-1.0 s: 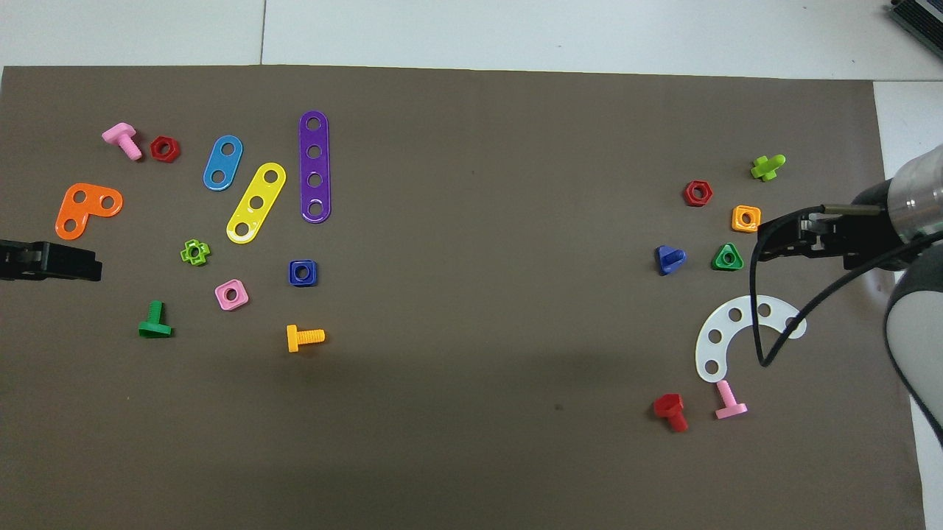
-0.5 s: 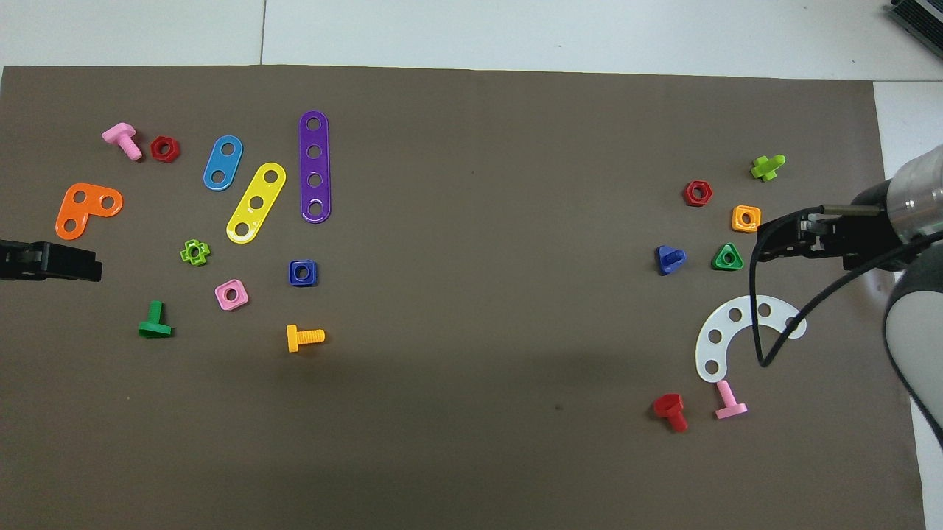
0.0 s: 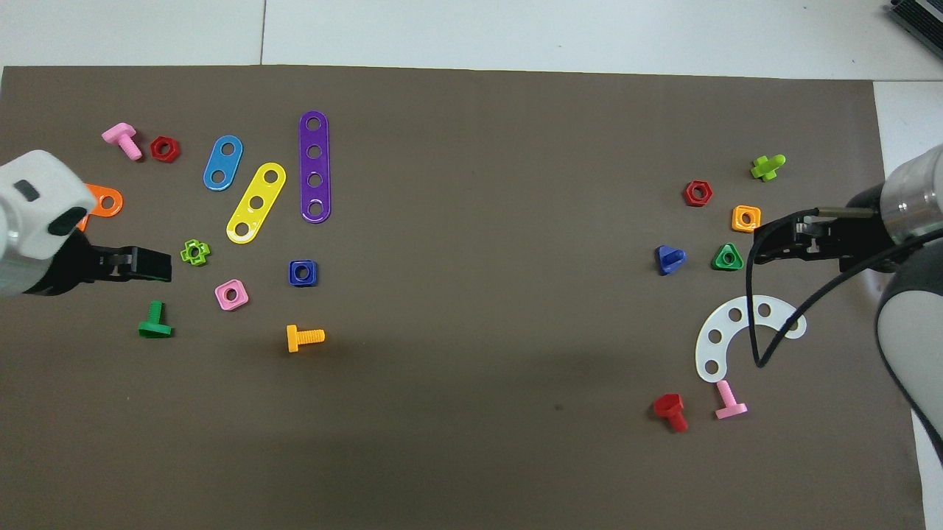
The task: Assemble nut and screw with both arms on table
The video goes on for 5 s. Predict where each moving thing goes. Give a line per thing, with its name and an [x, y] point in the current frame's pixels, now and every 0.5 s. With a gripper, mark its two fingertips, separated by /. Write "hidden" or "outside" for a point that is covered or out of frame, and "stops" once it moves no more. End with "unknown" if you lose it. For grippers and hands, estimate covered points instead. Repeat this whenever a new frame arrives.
blue square nut: [302, 272] [302, 272] [302, 272] [302, 272] [302, 272] [298, 272] [296, 263] [313, 253] [342, 246] [369, 242] [398, 248]
blue triangular-head screw: [669, 259] [669, 259] [669, 259] [669, 259] [669, 259] [668, 260] [650, 266] [591, 275] hidden hidden [489, 319]
robot's left gripper: [162, 271]/[88, 272] [312, 252]/[259, 252] [331, 265]/[284, 263] [328, 266]/[281, 264] [322, 266]/[280, 264] [311, 268]/[286, 267] [303, 254]/[276, 254] [318, 242]/[290, 247] [358, 235]/[330, 243] [383, 231]/[356, 240] [407, 231]/[381, 242]
robot's right gripper: [841, 263]/[761, 255] [816, 259]/[743, 252] [775, 243]/[710, 241] [729, 227]/[674, 230] [694, 239]/[648, 244] [685, 254]/[649, 258] [673, 256]/[663, 257] [618, 261]/[607, 261] [524, 298]/[513, 298] [498, 320]/[488, 319] [525, 309]/[481, 304]

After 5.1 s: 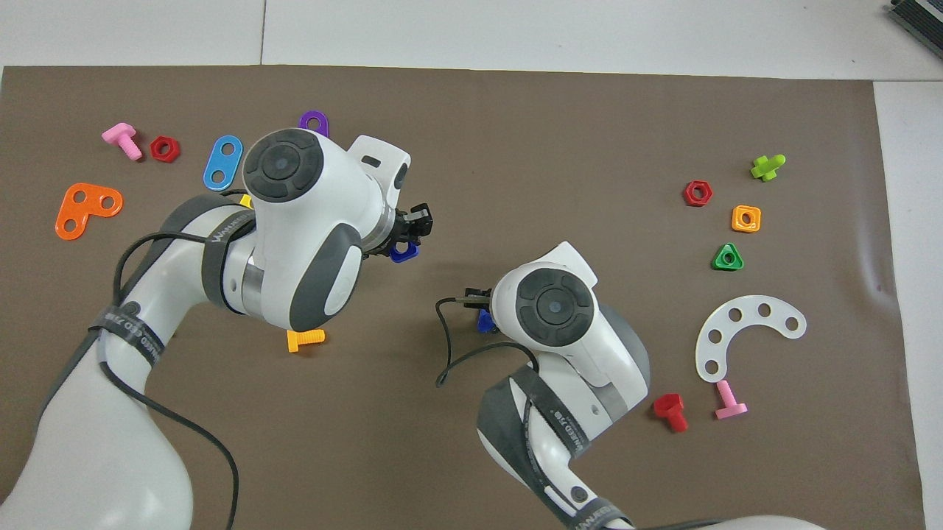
blue square nut: [402, 249] [458, 287] [494, 316] [496, 314] [491, 316] [485, 322] stops
robot's left gripper: [416, 237]/[391, 247] [476, 274]/[451, 284] [507, 304]/[482, 312] [507, 305]/[482, 313] [501, 307]/[476, 316] [497, 316]/[472, 324] [504, 303]/[454, 319] [394, 228]/[338, 252] [241, 233]/[176, 243] [139, 238]/[62, 245] [118, 217]/[38, 224]
robot's right gripper: [536, 304]/[487, 298] [662, 270]/[603, 258] [786, 245]/[720, 232] [836, 236]/[761, 227] [839, 234]/[762, 228] [834, 239]/[758, 235] [822, 241]/[749, 237] [825, 239]/[751, 235] [837, 248]/[761, 243] stops

